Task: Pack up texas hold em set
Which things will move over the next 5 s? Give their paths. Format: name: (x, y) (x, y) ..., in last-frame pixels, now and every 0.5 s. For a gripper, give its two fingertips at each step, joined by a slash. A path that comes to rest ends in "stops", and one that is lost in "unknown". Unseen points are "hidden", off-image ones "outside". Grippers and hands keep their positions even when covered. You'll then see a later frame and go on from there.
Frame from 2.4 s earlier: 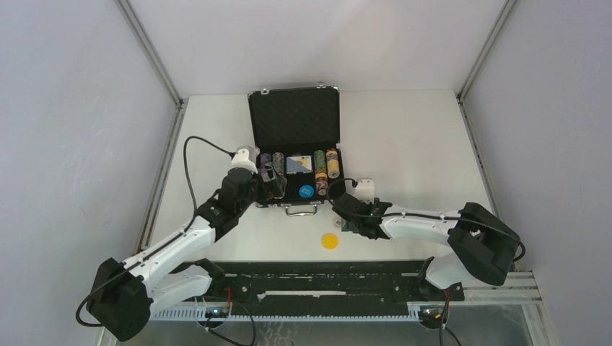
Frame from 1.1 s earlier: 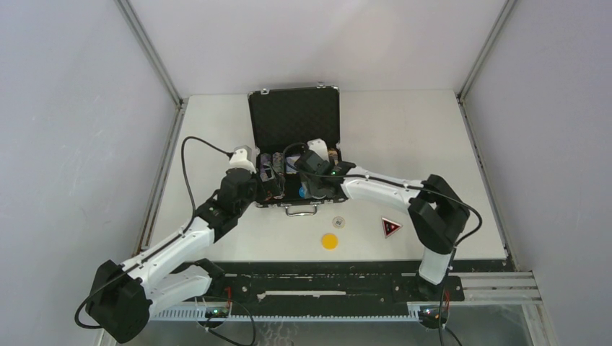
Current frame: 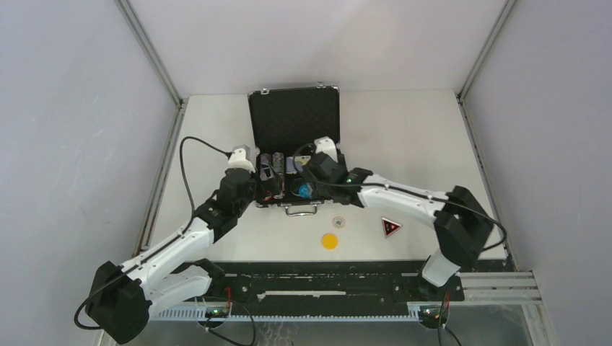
robot's left gripper: (258, 181)/(282, 177) (272, 189)/(287, 188) (267, 200)/(288, 199) stops
robot's right gripper: (312, 187)/(335, 180) (343, 209)/(343, 209) (335, 216)/(338, 216) (326, 224)/(345, 219) (326, 228)/(346, 224) (330, 226)/(342, 224) (327, 227)/(343, 225) (329, 227)/(342, 225) (330, 226)/(342, 225) (336, 226)/(347, 224) (338, 226)/(350, 224)

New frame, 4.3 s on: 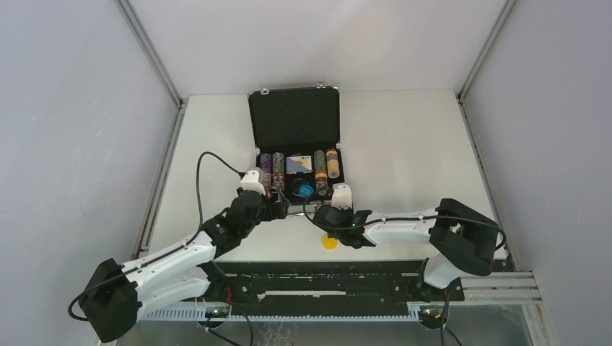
robot's left gripper: (267, 202)/(288, 201) (267, 202)/(288, 201) (267, 203)/(289, 202) (267, 203)/(289, 202) (267, 204)/(289, 203) (278, 205)/(294, 206) (316, 230)/(316, 230) (328, 240)/(328, 240) (323, 246)/(323, 246) stops

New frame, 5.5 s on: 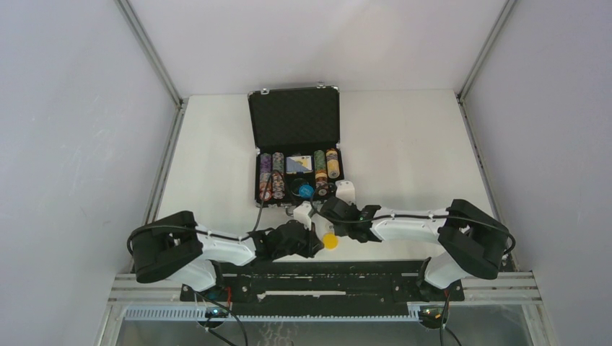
white poker chip: hidden hidden (312, 240) hidden hidden hidden (304, 252) stops
robot's left gripper: (323, 245)/(323, 245) (313, 229)/(318, 231) (278, 210)/(287, 210) (265, 210)/(275, 209) stops
robot's right gripper: (337, 226)/(343, 225) (331, 227)/(336, 226) (316, 232)/(321, 231) (306, 247)/(310, 245) (304, 254)/(308, 252) (306, 257)/(311, 255) (311, 248)/(315, 246) (310, 239)/(314, 238) (306, 245)/(310, 243) (304, 248)/(308, 246) (297, 248)/(314, 237)

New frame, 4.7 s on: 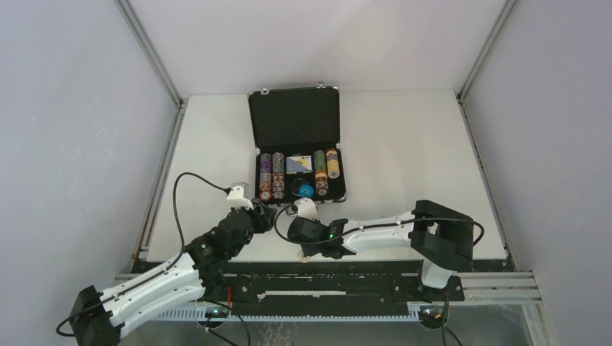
robot's left gripper: (266, 210)/(275, 209) (266, 209)/(275, 208) (266, 210)/(275, 209) (266, 210)/(275, 209) (266, 210)/(275, 209) (266, 210)/(276, 209) (266, 210)/(276, 210) (267, 213)/(277, 212) (273, 217)/(282, 217) (290, 220)/(299, 221) (299, 226)/(305, 226)
robot's right gripper: (303, 247)/(310, 244) (299, 256)/(315, 241) (298, 264)/(311, 247) (300, 264)/(311, 249) (301, 262)/(311, 249) (301, 260)/(309, 251) (302, 258)/(310, 249) (304, 253)/(312, 244) (308, 244)/(316, 236) (307, 240)/(316, 232) (311, 238)/(320, 230)

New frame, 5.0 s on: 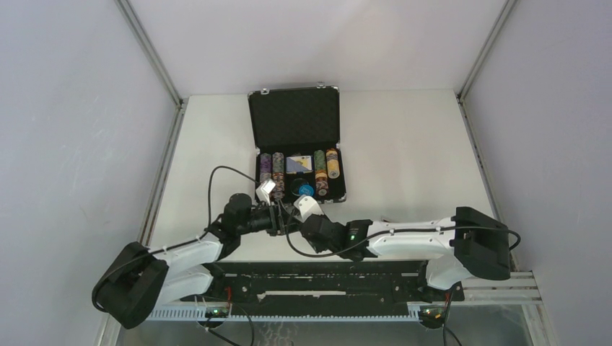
robot's left gripper: (300, 226)/(306, 226) (306, 227)/(310, 226) (308, 229)/(312, 228) (308, 228)/(312, 227) (292, 206)/(304, 208) (293, 213)/(307, 214) (295, 216)/(309, 217) (297, 216)/(310, 217) (302, 203)/(315, 204) (305, 197)/(319, 198) (303, 197)/(317, 197)
robot's right gripper: (311, 238)/(320, 230) (310, 237)/(319, 229) (312, 236)/(318, 229) (321, 227)/(330, 221) (362, 203)/(387, 202) (377, 224)/(403, 230) (385, 226)/(399, 229) (372, 219)/(391, 223) (372, 205)/(395, 209) (384, 192)/(384, 192) (372, 194)/(372, 194)

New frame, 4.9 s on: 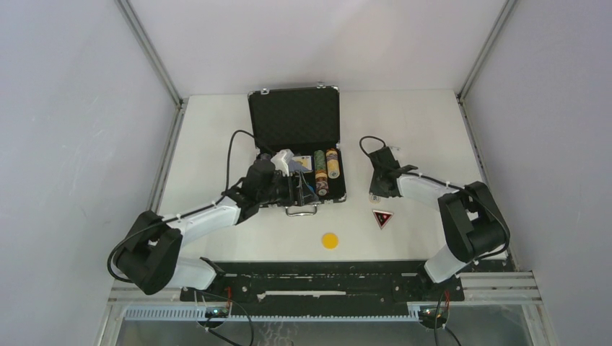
white poker chip: (374, 197) hidden hidden hidden (365, 208) hidden hidden hidden hidden hidden hidden
robot's right gripper: (376, 193)/(376, 193) (361, 208)/(361, 208) (347, 228)/(347, 228) (364, 208)/(364, 208) (362, 207)/(362, 207) (353, 219)/(353, 219) (341, 240)/(341, 240) (335, 255)/(335, 255) (335, 257)/(335, 257) (341, 259)/(341, 259) (337, 252)/(353, 248)

